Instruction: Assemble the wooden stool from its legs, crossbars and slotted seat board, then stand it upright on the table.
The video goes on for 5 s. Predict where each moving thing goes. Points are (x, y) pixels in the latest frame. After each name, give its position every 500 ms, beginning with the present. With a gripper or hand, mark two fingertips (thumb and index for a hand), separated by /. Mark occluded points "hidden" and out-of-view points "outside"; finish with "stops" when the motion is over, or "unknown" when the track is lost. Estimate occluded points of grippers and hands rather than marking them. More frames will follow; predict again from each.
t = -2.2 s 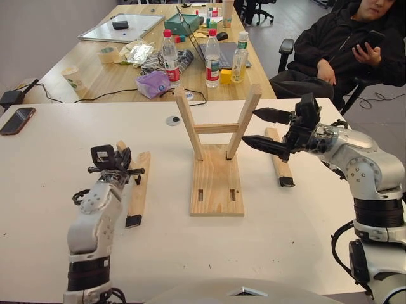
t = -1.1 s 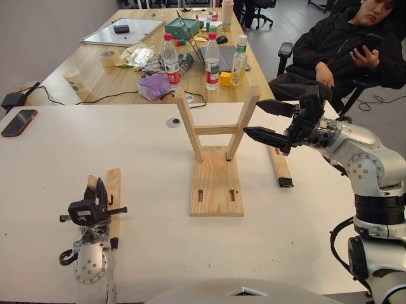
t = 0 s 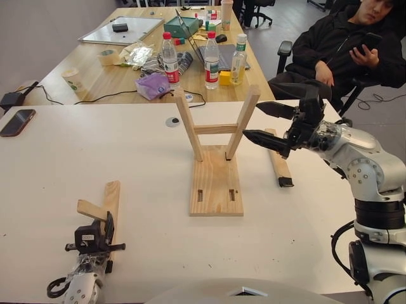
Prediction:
left gripper: (99, 215)/(108, 211) (91, 121)/(100, 120) (85, 56)/(93, 57) (87, 106)/(93, 106) (89, 156)/(93, 155) (82, 177)/(91, 180) (74, 190)/(88, 198) (66, 203)/(85, 216) (73, 220)/(86, 236) (81, 243)/(97, 256) (84, 259)/(101, 271)
right gripper: (255, 105)/(242, 132) (260, 114)/(246, 139) (265, 121)/(248, 146) (267, 122)/(250, 146) (269, 123)/(252, 146) (274, 130)/(255, 151) (280, 138)/(259, 157) (286, 147)/(262, 163) (292, 153)/(266, 166) (287, 151)/(262, 165) (282, 149)/(258, 164)
hand on the left: (332, 76)/(333, 85) (332, 75)/(333, 84) (332, 74)/(333, 84) (333, 76)/(334, 85) (334, 77)/(335, 86) (330, 75)/(332, 83) (324, 72)/(327, 79) (318, 68)/(322, 75) stops

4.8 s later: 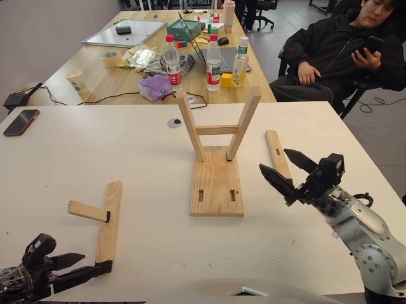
wooden leg with crossbar: (104, 224) (104, 224) (104, 224) (104, 224) (145, 170) (142, 170) (140, 173) (138, 177) (138, 177) (133, 178) (128, 166)
left gripper: (86, 256)/(103, 269) (82, 263)/(99, 275) (82, 266)/(102, 277) (86, 272)/(107, 284) (161, 179)/(180, 180) (159, 182)/(178, 184) (151, 184)/(171, 188) (144, 186)/(164, 190) (139, 182)/(160, 181) (136, 192)/(155, 191) (124, 183)/(140, 181)
right gripper: (284, 149)/(259, 165) (280, 149)/(257, 163) (277, 146)/(255, 161) (270, 143)/(251, 160) (266, 142)/(249, 159) (266, 139)/(248, 156) (267, 139)/(249, 156) (268, 139)/(250, 156) (266, 141)/(249, 158) (265, 141)/(247, 159) (272, 127)/(253, 142)

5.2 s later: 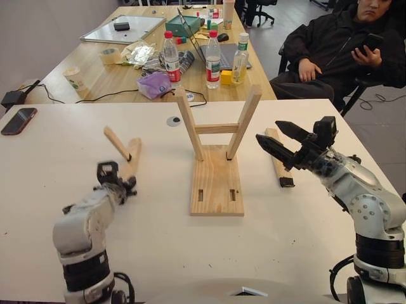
wooden stool seat with two attached legs: (217, 157) (217, 157) (217, 157) (217, 157) (217, 157) (217, 157) (217, 157) (217, 157) (219, 157) (223, 156) (226, 156)
wooden leg with crossbar: (126, 161) (166, 43) (243, 8) (252, 13) (261, 27) (249, 89) (239, 144) (245, 156) (254, 159) (257, 164) (258, 168)
left gripper: (119, 180)/(134, 177) (158, 51)/(172, 46) (214, 43)/(236, 40) (216, 60)/(240, 59) (223, 69)/(244, 75) (185, 90)/(199, 99) (155, 106)/(165, 117) (163, 107)/(172, 117) (168, 110)/(176, 120) (170, 112)/(180, 121) (173, 114)/(183, 123)
right gripper: (275, 122)/(256, 135) (257, 30)/(254, 34) (259, 0)/(268, 0) (270, 0)/(279, 0) (270, 0)/(276, 0) (250, 65)/(252, 71) (233, 125)/(233, 136) (239, 140)/(239, 154) (247, 144)/(247, 158) (248, 151)/(249, 167) (248, 157)/(251, 174)

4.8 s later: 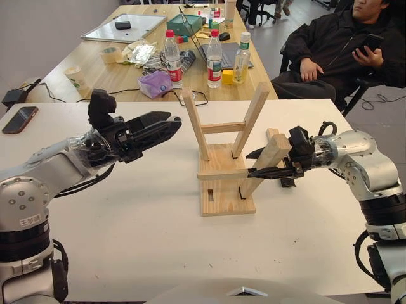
wooden leg with crossbar: (255, 168) (261, 168) (262, 169) (267, 170) (272, 168) stops
slotted wooden leg: (279, 157) (279, 157) (279, 157) (279, 157) (279, 157) (276, 158) (278, 157) (274, 146) (251, 93) (228, 41) (204, 27)
left gripper: (172, 114)/(182, 123) (174, 115)/(184, 123) (177, 114)/(187, 122) (174, 110)/(186, 116) (157, 107)/(168, 110) (148, 98)/(154, 96) (155, 100)/(162, 98) (157, 94)/(167, 92) (141, 55)/(164, 54) (124, 16)/(161, 15) (112, 0)/(150, 0)
right gripper: (246, 157)/(248, 175) (251, 158)/(253, 174) (252, 164)/(254, 181) (264, 183)/(262, 199) (290, 155)/(287, 167) (280, 175)/(276, 184) (285, 175)/(278, 182) (287, 165)/(278, 170) (277, 114)/(270, 121) (267, 62)/(262, 72) (254, 57)/(251, 72)

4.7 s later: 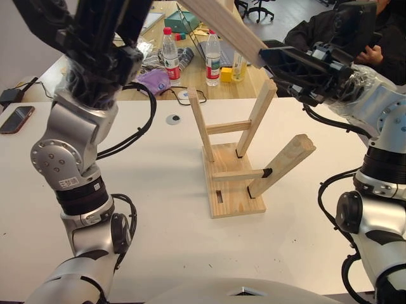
wooden stool seat with two attached legs: (232, 156) (232, 156) (232, 156) (232, 156) (232, 156) (232, 156) (234, 155) (240, 153) (243, 147) (245, 140) (246, 134)
wooden leg with crossbar: (272, 168) (272, 168) (272, 168) (272, 168) (272, 168) (272, 168) (276, 166) (284, 163) (285, 156) (284, 148) (284, 141)
slotted wooden leg: (219, 20) (195, 33) (175, 59) (173, 124) (181, 140) (188, 155) (195, 166) (201, 170) (202, 164) (203, 156) (203, 147)
left gripper: (117, 0)/(160, 0) (109, 0)/(143, 0) (113, 19)/(140, 20) (161, 99)/(179, 105) (171, 115)/(184, 122) (181, 132)/(190, 139) (190, 145)/(197, 155) (199, 153)/(205, 167) (201, 152)/(207, 165) (201, 149)/(208, 158) (202, 145)/(209, 152)
right gripper: (263, 42)/(259, 53) (248, 67)/(246, 84) (242, 82)/(240, 105) (265, 57)/(260, 88) (265, 62)/(261, 92) (265, 66)/(261, 96) (264, 70)/(261, 100) (262, 73)/(260, 104) (268, 70)/(265, 98) (276, 64)/(271, 91) (290, 47)/(284, 67)

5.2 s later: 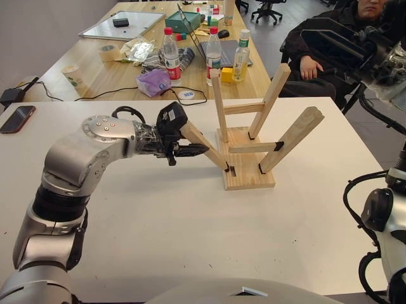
wooden stool seat with two attached legs: (246, 134) (246, 134) (246, 134) (248, 135) (247, 135) (238, 133) (237, 132) (238, 131) (239, 129) (240, 129) (242, 129)
wooden leg with crossbar: (284, 141) (284, 141) (284, 141) (286, 142) (285, 142) (272, 139) (269, 138) (269, 136) (270, 135) stops
slotted wooden leg: (202, 144) (206, 140) (208, 145) (212, 147) (215, 147) (211, 139) (208, 137) (208, 137) (210, 136) (212, 136) (213, 135)
left gripper: (203, 142)/(209, 148) (204, 137)/(212, 144) (206, 142)/(213, 149) (210, 145)/(218, 153) (212, 145)/(220, 154) (208, 137)/(214, 148) (205, 135)/(211, 146) (205, 134)/(211, 144) (207, 132)/(212, 142) (208, 132)/(214, 142) (210, 130)/(216, 140)
right gripper: (304, 21)/(301, 32) (298, 45)/(290, 62) (296, 52)/(289, 69) (298, 57)/(289, 74) (296, 64)/(288, 83) (278, 81)/(279, 103) (251, 70)/(243, 102) (227, 108)/(226, 129) (230, 127)/(230, 139) (232, 132)/(231, 144) (235, 134)/(233, 144)

